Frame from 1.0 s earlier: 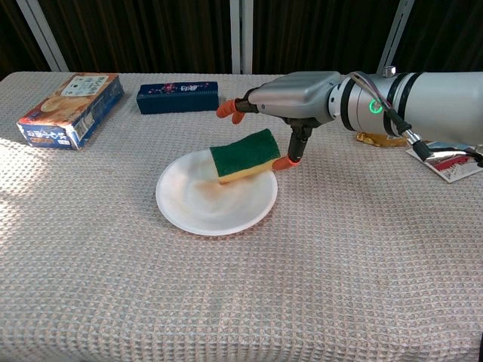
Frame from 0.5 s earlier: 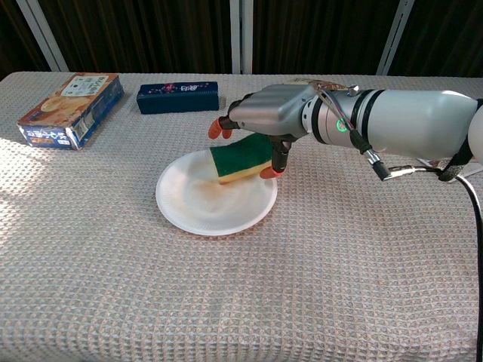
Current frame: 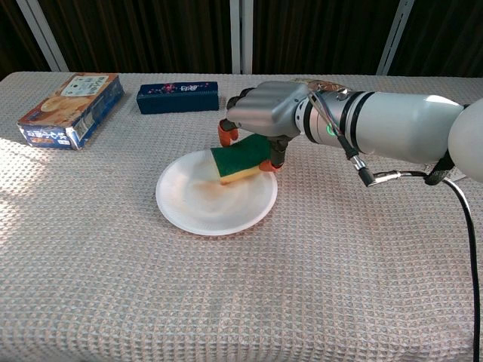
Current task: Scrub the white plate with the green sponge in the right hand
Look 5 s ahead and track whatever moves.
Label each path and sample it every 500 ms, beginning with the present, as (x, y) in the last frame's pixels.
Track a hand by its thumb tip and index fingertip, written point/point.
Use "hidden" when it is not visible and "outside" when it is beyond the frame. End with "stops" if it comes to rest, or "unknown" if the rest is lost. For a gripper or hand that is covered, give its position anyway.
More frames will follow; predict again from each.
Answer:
green and yellow sponge: (245, 156) (238, 142) (218, 157) (219, 167) (225, 160) (214, 167) (216, 162) (224, 161) (211, 172) (224, 160) (282, 141)
right robot hand: (261, 167)/(226, 145) (248, 146)/(225, 135) (233, 155)/(207, 148) (234, 163)/(206, 154) (239, 155)/(213, 147) (229, 163)/(201, 154) (232, 157)/(204, 148) (240, 157)/(213, 148) (227, 169)/(198, 159) (239, 158)/(211, 148) (296, 142)/(269, 132)

